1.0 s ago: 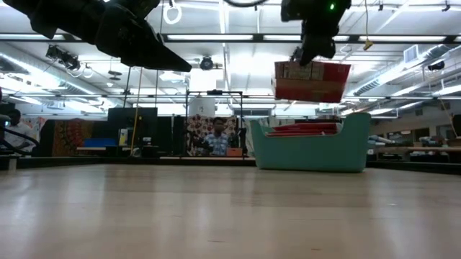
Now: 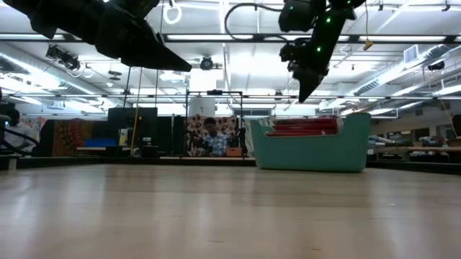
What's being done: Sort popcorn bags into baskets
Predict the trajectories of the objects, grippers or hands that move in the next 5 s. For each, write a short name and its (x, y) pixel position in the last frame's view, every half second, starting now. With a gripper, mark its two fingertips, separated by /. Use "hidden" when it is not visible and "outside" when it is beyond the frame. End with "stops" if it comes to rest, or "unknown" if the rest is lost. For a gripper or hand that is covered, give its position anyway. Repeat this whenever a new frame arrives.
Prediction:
robot's left gripper: (191, 68)/(190, 67) (181, 57)/(179, 56) (154, 43)/(152, 39) (139, 57)/(140, 52) (133, 54)/(134, 53) (124, 33)/(124, 33) (104, 17)/(104, 17) (104, 46)/(104, 45) stops
robot's right gripper: (303, 104)/(304, 102) (315, 99)/(317, 99) (316, 92)/(318, 94) (332, 86)/(333, 90) (341, 81)/(341, 84) stops

